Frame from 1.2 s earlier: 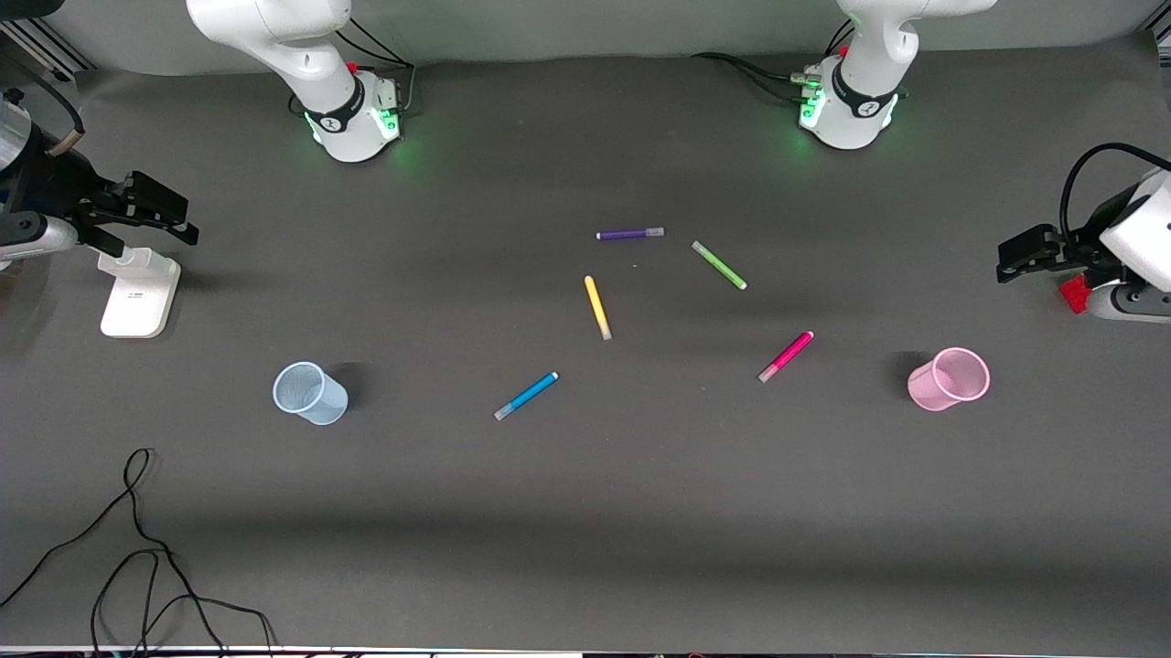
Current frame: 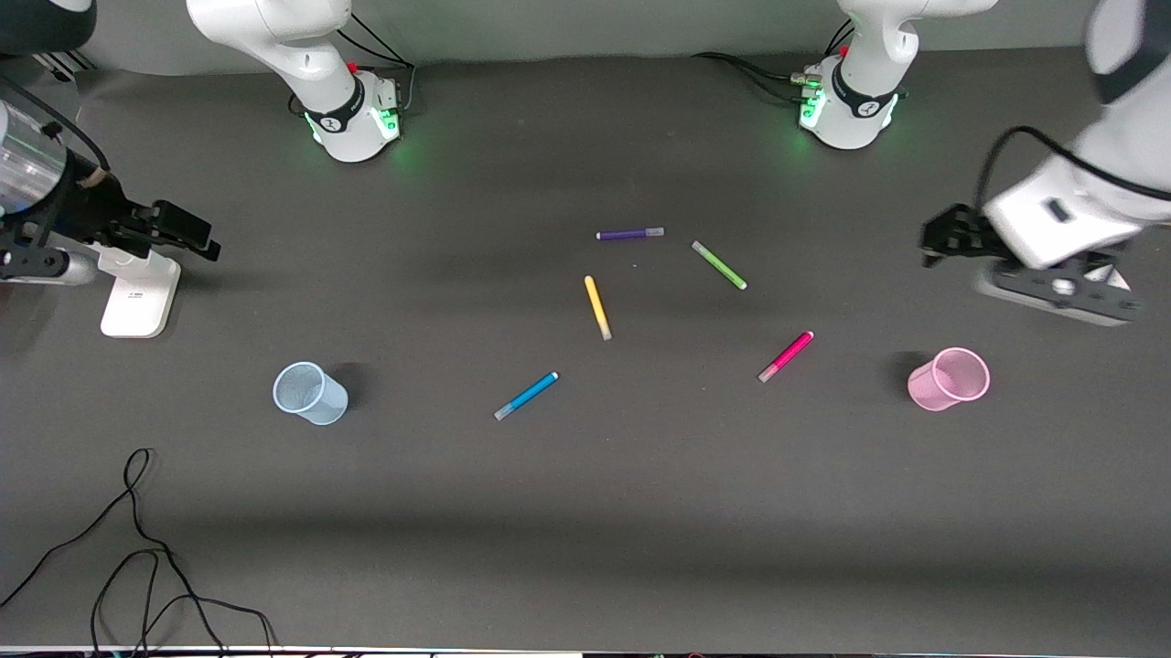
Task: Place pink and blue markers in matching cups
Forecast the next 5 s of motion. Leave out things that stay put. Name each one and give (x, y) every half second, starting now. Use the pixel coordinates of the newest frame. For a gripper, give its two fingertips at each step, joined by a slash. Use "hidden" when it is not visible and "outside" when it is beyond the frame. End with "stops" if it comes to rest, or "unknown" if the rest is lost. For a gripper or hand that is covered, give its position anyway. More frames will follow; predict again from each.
blue marker: (527, 395) (527, 395) (527, 395) (527, 395) (527, 395) (527, 395) (527, 395) (524, 398) (430, 379) (312, 317) (276, 307)
pink marker: (787, 356) (787, 356) (787, 356) (787, 356) (787, 356) (787, 356) (787, 356) (785, 358) (817, 369) (926, 370) (1021, 360)
robot's left gripper: (928, 261)/(1005, 282) (845, 243)/(910, 277) (821, 274)/(876, 310) (797, 297)/(844, 329) (779, 313)/(819, 344) (779, 321)/(815, 351) (783, 330)/(805, 348) (791, 338)/(798, 344) (812, 349)/(821, 354) (916, 334)/(929, 337) (1030, 328)/(1044, 330)
robot's right gripper: (153, 252)/(217, 255) (270, 265)/(325, 292) (400, 301)/(443, 339) (479, 339)/(510, 381) (517, 347)/(545, 385) (527, 357)/(551, 391) (538, 367)/(553, 389) (543, 379)/(548, 386) (480, 368)/(484, 377) (328, 276)/(333, 287) (286, 269)/(293, 277)

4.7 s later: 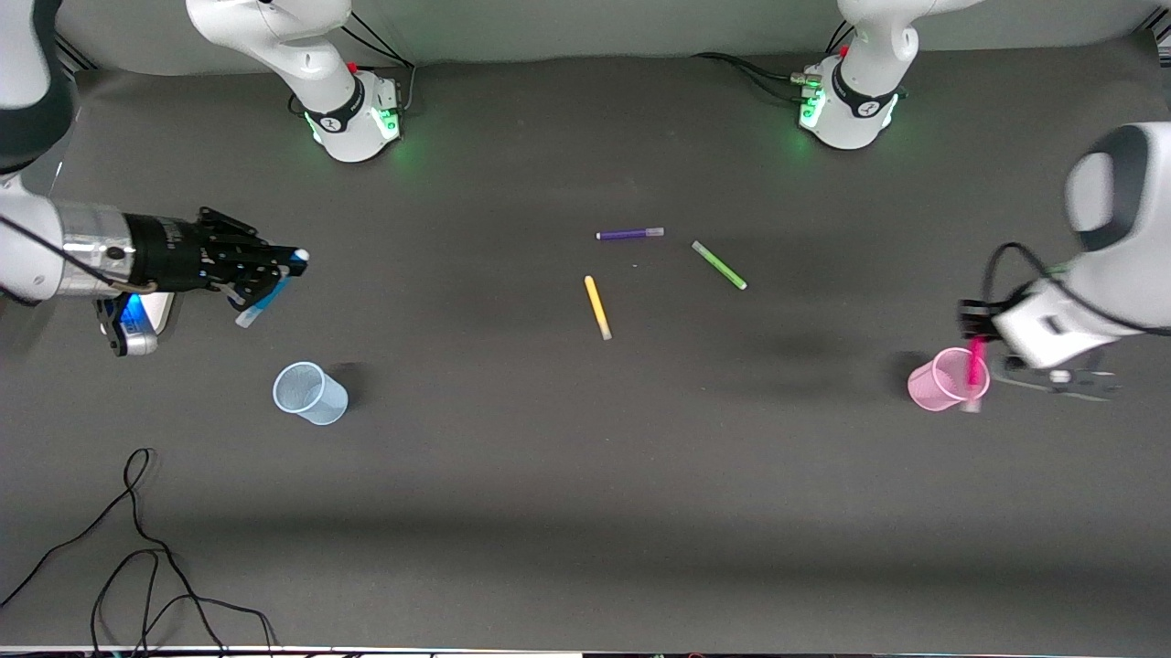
blue marker: (271, 289) (278, 316) (286, 338) (294, 360) (301, 370) (307, 381) stops
pink marker: (975, 369) (1044, 355) (1019, 342) (992, 329) (981, 335) (969, 342) (961, 350) (957, 360) (953, 371) stops
robot's left gripper: (966, 333)/(979, 336) (1033, 320)/(1046, 321) (1028, 298)/(1041, 299) (996, 301)/(1008, 303) (977, 310)/(989, 312) (973, 317)/(984, 319) (962, 325)/(978, 328) (950, 335)/(1007, 345) (982, 343)/(1047, 352) (1021, 320)/(1098, 328) (1004, 296)/(1083, 298)
robot's right gripper: (300, 257)/(305, 267) (291, 282)/(298, 289) (296, 319)/(301, 326) (305, 330)/(310, 337) (310, 340)/(315, 347) (318, 350)/(322, 357) (306, 343)/(321, 369) (199, 318)/(219, 356) (143, 287)/(178, 321) (135, 290)/(177, 321) (129, 284)/(186, 289)

